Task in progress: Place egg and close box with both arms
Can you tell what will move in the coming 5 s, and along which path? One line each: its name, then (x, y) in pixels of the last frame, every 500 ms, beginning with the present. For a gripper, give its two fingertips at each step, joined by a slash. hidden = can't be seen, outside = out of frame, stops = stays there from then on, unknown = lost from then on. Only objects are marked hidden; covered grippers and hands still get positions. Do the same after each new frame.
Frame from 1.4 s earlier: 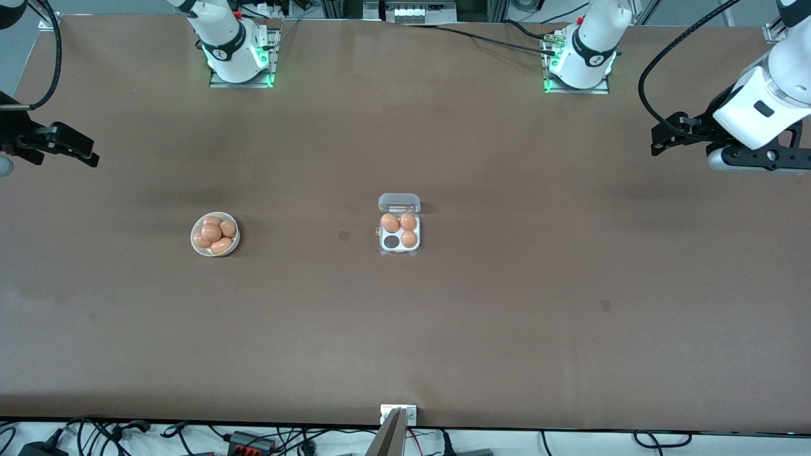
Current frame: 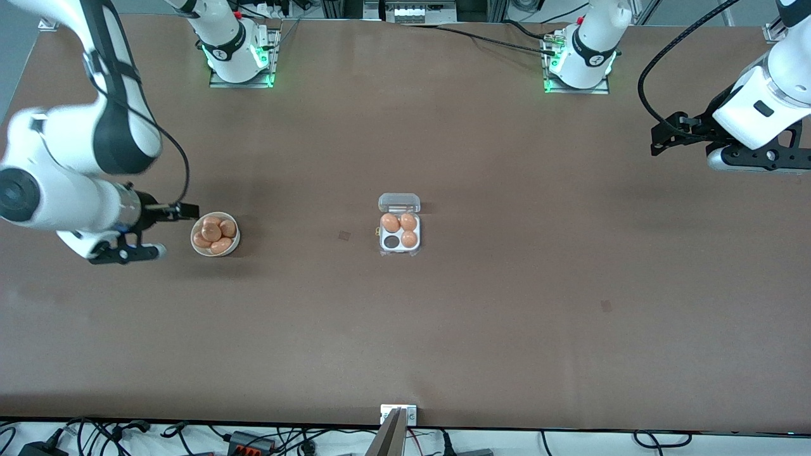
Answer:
brown egg: (212, 233) (212, 233) (212, 233) (212, 233) (211, 235) (223, 243) (285, 246) (352, 242) (378, 240) (387, 239) (390, 239)
robot's right gripper: (155, 218)/(194, 215) (179, 235)/(215, 233) (190, 234)/(223, 232) (193, 233)/(224, 230) (203, 232)/(219, 231) (194, 246)/(212, 244) (280, 246)/(299, 243) (349, 237)/(367, 236) (372, 237)/(389, 237) (379, 237)/(396, 238) (383, 234)/(399, 235)

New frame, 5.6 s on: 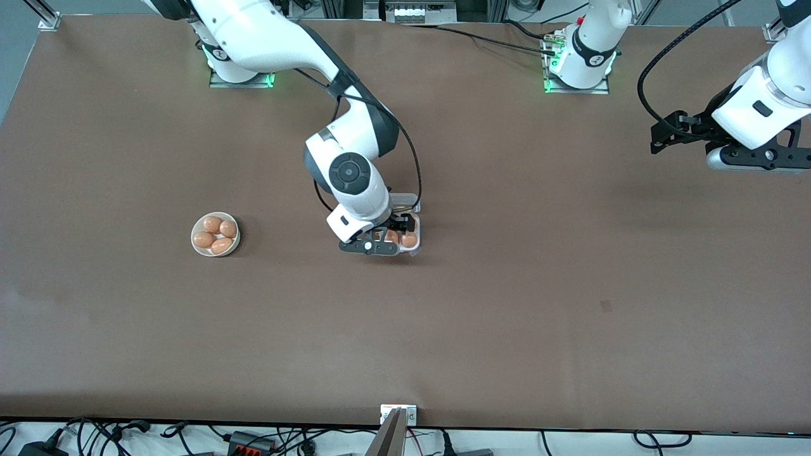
robot's left gripper: (654, 148)/(705, 151) (654, 148)/(705, 151) (654, 148)/(705, 151) (654, 148)/(705, 151) (654, 148)/(705, 151) (652, 148)/(703, 151) (638, 136)/(686, 140) (609, 132)/(627, 137) (507, 149)/(508, 149) (423, 161)/(423, 161) (409, 188)/(409, 188)
robot's right gripper: (368, 229)/(402, 231) (304, 230)/(345, 232) (210, 233)/(256, 237) (139, 236)/(186, 242) (51, 221)/(103, 224) (38, 197)/(91, 199) (49, 173)/(100, 175) (50, 171)/(100, 173) (53, 169)/(103, 171) (54, 160)/(105, 162) (53, 158)/(103, 160)

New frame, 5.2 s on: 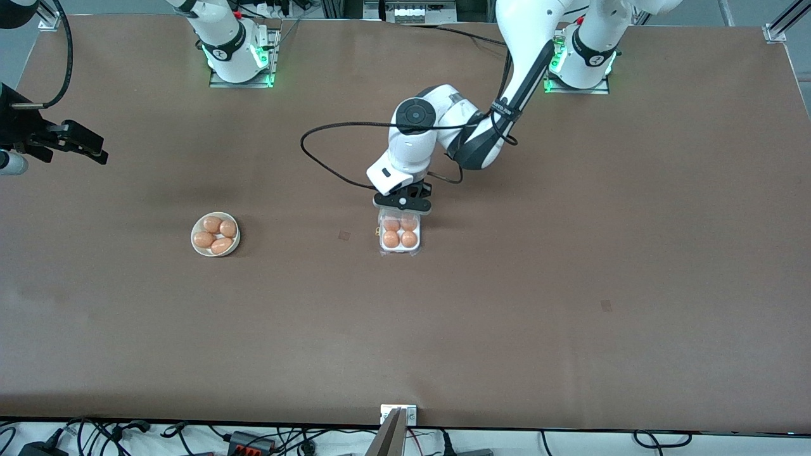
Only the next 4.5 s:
robot's left gripper: (401, 201)/(402, 201) (419, 207)/(420, 207) (486, 195)/(488, 195) (594, 198)/(606, 201) (644, 160)/(690, 168) (678, 150)/(728, 153) (678, 156)/(728, 157) (671, 155)/(721, 159) stops

